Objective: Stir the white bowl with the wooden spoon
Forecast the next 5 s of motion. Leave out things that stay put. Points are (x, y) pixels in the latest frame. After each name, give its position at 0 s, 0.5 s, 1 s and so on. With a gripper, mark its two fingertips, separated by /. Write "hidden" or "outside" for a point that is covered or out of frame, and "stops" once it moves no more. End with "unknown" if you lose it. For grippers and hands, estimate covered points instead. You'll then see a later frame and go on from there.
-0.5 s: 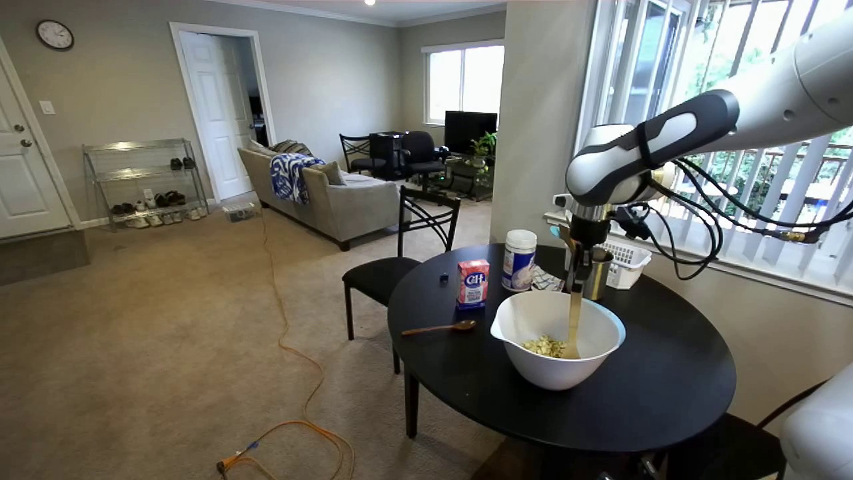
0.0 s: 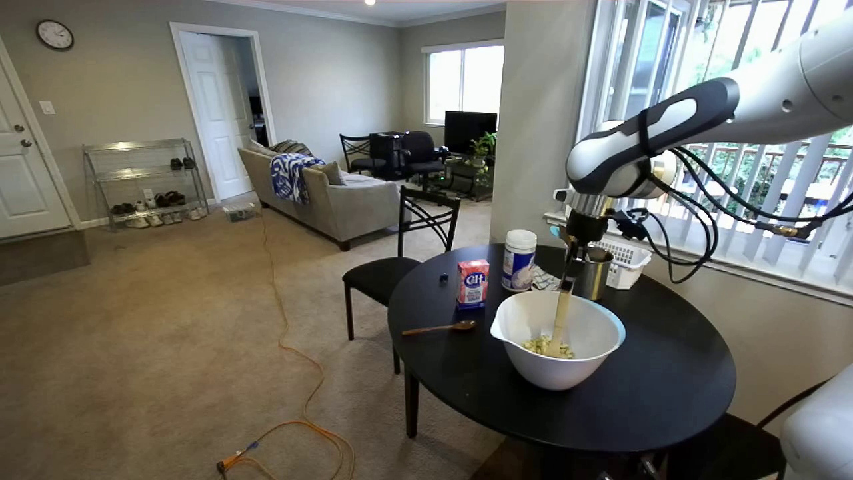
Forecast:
light wooden spoon: (558, 331) (546, 326) (540, 321) (565, 322) (572, 325) (569, 329) (554, 329) (558, 327) (561, 324) (564, 325) (546, 323)
gripper: (566, 288)/(566, 290) (557, 281)/(556, 283) (552, 275)/(551, 277) (574, 271)/(573, 274) (579, 276)/(579, 279) (575, 289)/(575, 291) (560, 288)/(560, 290) (544, 280)/(544, 282) (561, 272)/(560, 275) (567, 280)/(567, 282) (550, 281)/(550, 284)

